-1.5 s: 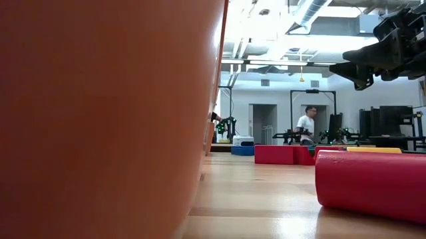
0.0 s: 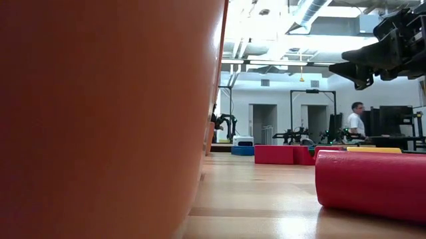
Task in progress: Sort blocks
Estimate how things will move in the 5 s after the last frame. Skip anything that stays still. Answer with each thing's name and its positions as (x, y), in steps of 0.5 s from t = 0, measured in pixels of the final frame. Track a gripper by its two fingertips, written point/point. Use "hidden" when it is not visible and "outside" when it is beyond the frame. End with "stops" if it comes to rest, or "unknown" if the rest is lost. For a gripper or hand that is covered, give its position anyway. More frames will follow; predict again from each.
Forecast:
yellow block: (373, 155) (373, 155) (373, 155) (373, 155) (373, 155) (373, 155) (373, 155) (373, 155) (373, 155) (380, 128) (299, 55)
robot's left gripper: (104, 53)/(88, 38) (104, 53)/(88, 39) (111, 51)/(107, 42) (111, 52)/(107, 38) (110, 46)/(102, 29) (107, 38)/(98, 23) (104, 35)/(95, 21) (104, 38)/(94, 25) stops
robot's right gripper: (341, 58)/(329, 70) (341, 57)/(330, 72) (336, 55)/(328, 75) (336, 37)/(325, 55) (339, 50)/(328, 67) (367, 109)/(360, 115) (382, 126)/(376, 127) (374, 151)/(372, 149) (361, 165)/(361, 161) (375, 147)/(374, 146) (262, 35)/(262, 42)

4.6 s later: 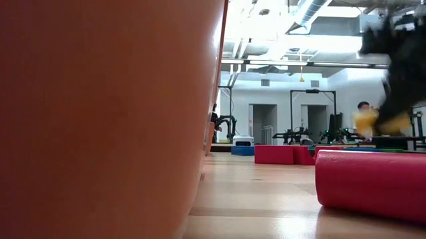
yellow block: (381, 121) (299, 55) hidden hidden hidden hidden hidden hidden hidden hidden hidden
robot's left gripper: (103, 39)/(94, 24) (103, 41)/(94, 26) (103, 41)/(94, 27) (102, 44)/(94, 30) (102, 46)/(94, 32) (102, 46)/(93, 32) (102, 46)/(93, 32) (102, 46)/(93, 32) (102, 46)/(93, 32) (101, 51)/(92, 37) (101, 53)/(92, 39)
robot's right gripper: (365, 121)/(365, 121) (241, 29)/(242, 37) (126, 23)/(129, 36) (111, 107)/(116, 113) (99, 90)/(108, 101) outside/(134, 4) (212, 4)/(215, 14) (254, 61)/(257, 64) (296, 100)/(298, 101) (270, 128)/(272, 125) (260, 144)/(261, 141)

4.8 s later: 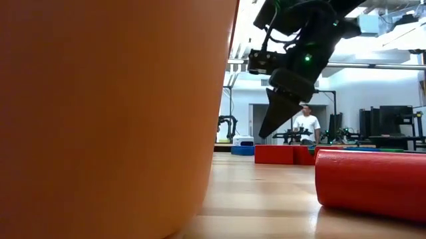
red rectangular block: (274, 155) (274, 155) (260, 147) (229, 103) hidden hidden hidden hidden hidden hidden hidden
robot's left gripper: (101, 52)/(92, 39) (100, 53)/(91, 40) (100, 54)/(91, 41) (100, 53)/(92, 40) (101, 53)/(92, 40) (101, 52)/(93, 38) (101, 52)/(93, 39) (101, 52)/(92, 39) (101, 52)/(93, 38) (104, 45)/(97, 30) (101, 4)/outside
robot's right gripper: (262, 136)/(264, 134) (263, 164)/(264, 159) (253, 153)/(254, 151) (217, 94)/(220, 96) (192, 96)/(196, 97) (186, 111)/(190, 113) (186, 112)/(191, 114) (195, 112)/(201, 114) (235, 107)/(241, 110) (259, 97)/(264, 98) (249, 54)/(254, 53)

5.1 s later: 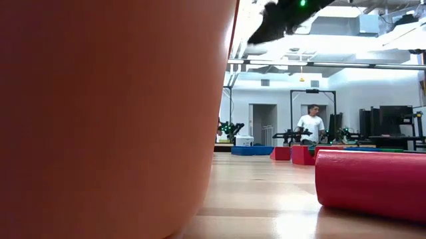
robot's left gripper: outside (95, 23)/(99, 6) (97, 7)/outside outside (130, 13)/outside (155, 49)/(163, 33) (151, 56)/(151, 41) (131, 71)/(111, 63) (118, 100)/(91, 93) (126, 107)/(102, 100) (149, 113)/(128, 108)
robot's right gripper: (248, 42)/(254, 43) (246, 24)/(251, 36) (256, 33)/(261, 45) (281, 84)/(288, 90) (295, 87)/(302, 92) (310, 78)/(316, 84) (309, 69)/(315, 77) (301, 64)/(308, 73) (295, 58)/(301, 67) (291, 53)/(297, 63) (291, 51)/(297, 62)

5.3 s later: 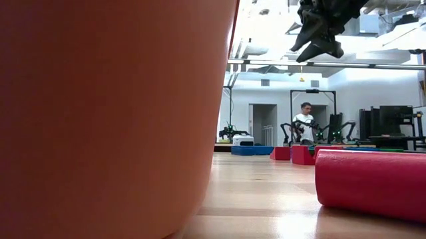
robot's left gripper: (170, 111)/(154, 109) (195, 97)/(185, 94) (194, 64)/(195, 60) (193, 29)/(198, 20) (188, 19)/(193, 8) (189, 18)/(194, 8) (179, 23)/(184, 13) (176, 24)/(181, 15) (176, 24)/(181, 15) (177, 23)/(181, 14) (191, 32)/(192, 21)
robot's right gripper: (291, 51)/(297, 61) (285, 41)/(288, 53) (336, 58)/(330, 72) (344, 97)/(337, 108) (323, 117)/(332, 122) (289, 111)/(303, 119) (278, 132)/(293, 133) (282, 151)/(296, 150) (284, 154)/(297, 152) (284, 153)/(288, 152) (239, 29)/(241, 34)

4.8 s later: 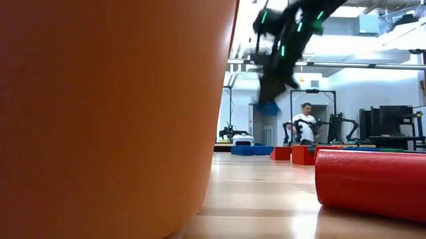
robot's left gripper: (179, 22)/(181, 10) (210, 24)/(213, 9) (232, 5)/outside outside (233, 2)/outside (157, 74)/(161, 70) (120, 115)/(126, 113) (113, 134)/(116, 134) (111, 134)/(112, 134) (120, 133)/(118, 134) (118, 138)/(114, 139)
robot's right gripper: (256, 100)/(260, 102) outside outside outside outside outside outside/(251, 1) outside outside outside outside

